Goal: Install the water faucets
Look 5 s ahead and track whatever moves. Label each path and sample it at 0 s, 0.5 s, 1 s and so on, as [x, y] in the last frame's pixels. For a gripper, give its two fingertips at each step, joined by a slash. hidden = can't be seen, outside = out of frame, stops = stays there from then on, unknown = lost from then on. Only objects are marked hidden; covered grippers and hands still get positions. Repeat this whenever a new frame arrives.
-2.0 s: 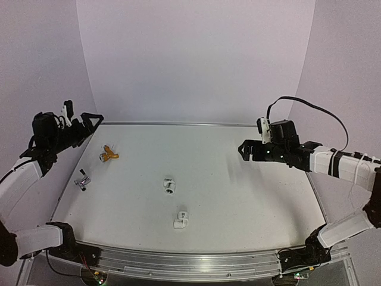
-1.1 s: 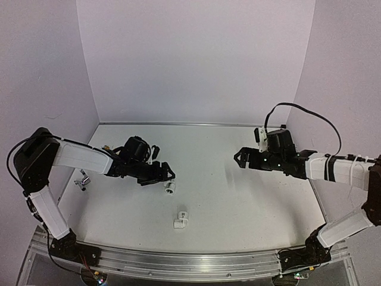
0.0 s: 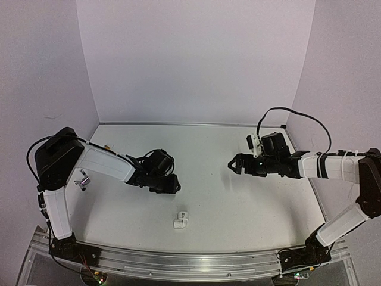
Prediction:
white plastic elbow fitting: hidden [177, 173] [191, 175] [196, 182] [222, 187] hidden [230, 187] stops
chrome lever faucet: [83, 181] [83, 181] [83, 181] [83, 181] hidden [83, 181] [83, 181] [83, 181] [83, 181] [84, 180] [115, 171]
robot's left gripper: [171, 188]/[179, 188] [175, 176]/[181, 181] [188, 178]/[192, 185] [188, 183]/[192, 191] [161, 162]/[178, 173] [96, 160]/[118, 152] [64, 169]/[85, 157] [64, 182]/[78, 173] [72, 173]/[86, 166] [83, 175]/[89, 172] [106, 160]/[107, 158]
robot's right gripper: [229, 165]/[246, 168] [215, 167]/[226, 172] [197, 170]/[203, 175] [187, 181]/[190, 183] [218, 182]/[225, 180] [225, 186]/[233, 183] [220, 182]/[237, 177] [220, 180]/[237, 175] [217, 180]/[233, 175] [216, 180]/[232, 176] [207, 181]/[223, 177]

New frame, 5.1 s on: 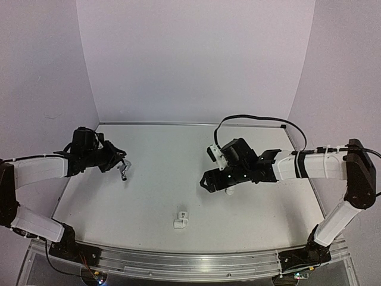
chrome lever faucet: [124, 168] [163, 169] [180, 171] [183, 168] [186, 170] [186, 169] [183, 171] [182, 171] [182, 166] [172, 162] [167, 162]
robot's left gripper: [123, 156]/[124, 154] [166, 159]/[166, 157] [180, 157]/[180, 155] [180, 163]/[182, 149] [166, 159]/[172, 149] [176, 175]/[176, 177] [185, 181]/[185, 181] [187, 181]/[187, 181] [187, 177]/[188, 178] [172, 168]/[175, 168] [167, 167]/[170, 167]
robot's right gripper: [201, 184]/[216, 179] [174, 192]/[188, 185] [176, 185]/[187, 181] [184, 179]/[187, 178] [197, 177]/[199, 176] [191, 182]/[191, 182] [188, 185]/[189, 184] [188, 186]/[188, 185] [188, 185]/[190, 184] [211, 171]/[231, 167] [221, 180]/[237, 178]

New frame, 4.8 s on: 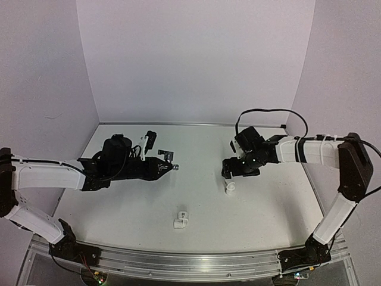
white plastic elbow fitting: [230, 187] [230, 187] [230, 187] [223, 161] [216, 135] [209, 131] [202, 132] [198, 130] [195, 128] [194, 126] [193, 125]
chrome lever faucet: [167, 162] [167, 163] [167, 163] [168, 153] [169, 144] [173, 131] [172, 127] [169, 125] [166, 123] stops
robot's left gripper: [168, 167]/[171, 167] [167, 167]/[170, 167] [167, 167]/[170, 167] [167, 168]/[170, 167] [173, 154]/[174, 151] [179, 139]/[178, 135] [179, 135]/[178, 132] [175, 130]/[174, 126] [174, 132]/[173, 130] stops
robot's right gripper: [222, 174]/[242, 172] [222, 185]/[235, 183] [226, 190]/[234, 189] [223, 186]/[232, 184] [210, 140]/[214, 137] [203, 136]/[202, 130] [197, 140]/[195, 133] [192, 133]/[191, 126] [190, 134]/[189, 129] [188, 131]/[187, 127] [187, 130]/[186, 127]

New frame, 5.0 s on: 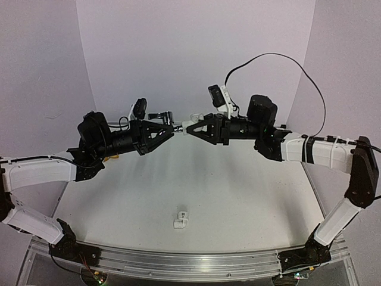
white plastic elbow fitting: [193, 125] [194, 121] [194, 117] [194, 114] [194, 111] [193, 107] [194, 103] [197, 109] [197, 114] [187, 112] [188, 130]
chrome lever faucet: [166, 124] [166, 120] [166, 115] [167, 111] [167, 109] [170, 106] [175, 104] [180, 112] [181, 112] [167, 106] [163, 121]
robot's left gripper: [173, 133]/[173, 130] [173, 132]/[173, 131] [174, 123]/[174, 123] [176, 117]/[177, 119] [175, 115]/[176, 119] [175, 112]/[176, 118] [179, 100]/[180, 107] [178, 106]/[178, 112] [179, 109]/[181, 115] [168, 108]/[171, 110] [168, 128]/[169, 126]
robot's right gripper: [187, 130]/[186, 127] [187, 129]/[185, 127] [187, 120]/[185, 120] [188, 114]/[186, 116] [187, 112]/[185, 117] [185, 108]/[183, 115] [189, 96]/[186, 105] [187, 102]/[186, 112] [192, 107]/[190, 132] [209, 127]/[216, 126] [197, 135]/[198, 121]

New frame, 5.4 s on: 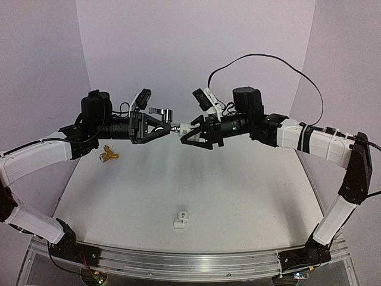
white plastic elbow fitting: [189, 131] [190, 131] [190, 129] [188, 125] [185, 130] [182, 119] [188, 121] [197, 128] stops
chrome lever faucet: [164, 122] [164, 122] [164, 120] [163, 121] [161, 131] [161, 115] [165, 114] [171, 120] stops
robot's left gripper: [169, 130]/[169, 128] [169, 130]/[169, 128] [168, 128]/[168, 133] [169, 114]/[167, 122] [166, 123]/[164, 129] [162, 107]/[163, 112] [172, 133]/[173, 131] [176, 129]/[176, 126] [176, 130]/[177, 128] [177, 130]/[177, 128] [175, 130]/[175, 133]
robot's right gripper: [182, 140]/[181, 133] [181, 138]/[180, 135] [181, 136]/[179, 138] [180, 122]/[177, 128] [176, 118]/[174, 130] [215, 102]/[217, 105] [210, 133]/[212, 118] [191, 146]/[192, 134] [189, 135]/[189, 128] [188, 136]/[187, 132] [188, 137]/[186, 133]

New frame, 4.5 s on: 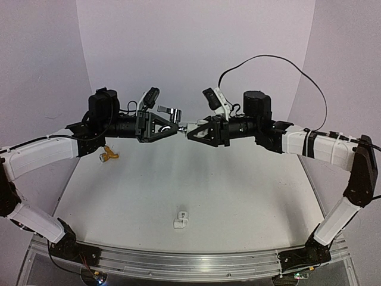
white plastic elbow fitting: [197, 129] [195, 131] [195, 120] [187, 129] [182, 125] [184, 106] [189, 112] [194, 117] [195, 120] [194, 122] [186, 109]
chrome lever faucet: [172, 121] [170, 123] [170, 124] [165, 134] [161, 126] [161, 98] [165, 102] [169, 106] [169, 108] [168, 110] [160, 105]
robot's left gripper: [177, 130]/[177, 128] [175, 130]/[175, 133] [176, 116]/[174, 124] [168, 125]/[166, 130] [163, 116]/[162, 123] [166, 98]/[167, 98] [171, 106]/[171, 103] [173, 112]/[173, 109] [174, 117]/[174, 114] [174, 117]/[174, 115] [166, 108]/[164, 115]
robot's right gripper: [188, 136]/[187, 132] [187, 136]/[186, 133] [186, 125]/[183, 124] [179, 131]/[176, 132] [204, 118]/[204, 117] [207, 134]/[210, 116] [193, 135]/[198, 117] [190, 129]/[198, 110] [186, 130]/[187, 117] [185, 128]/[185, 122] [176, 120]/[175, 120]

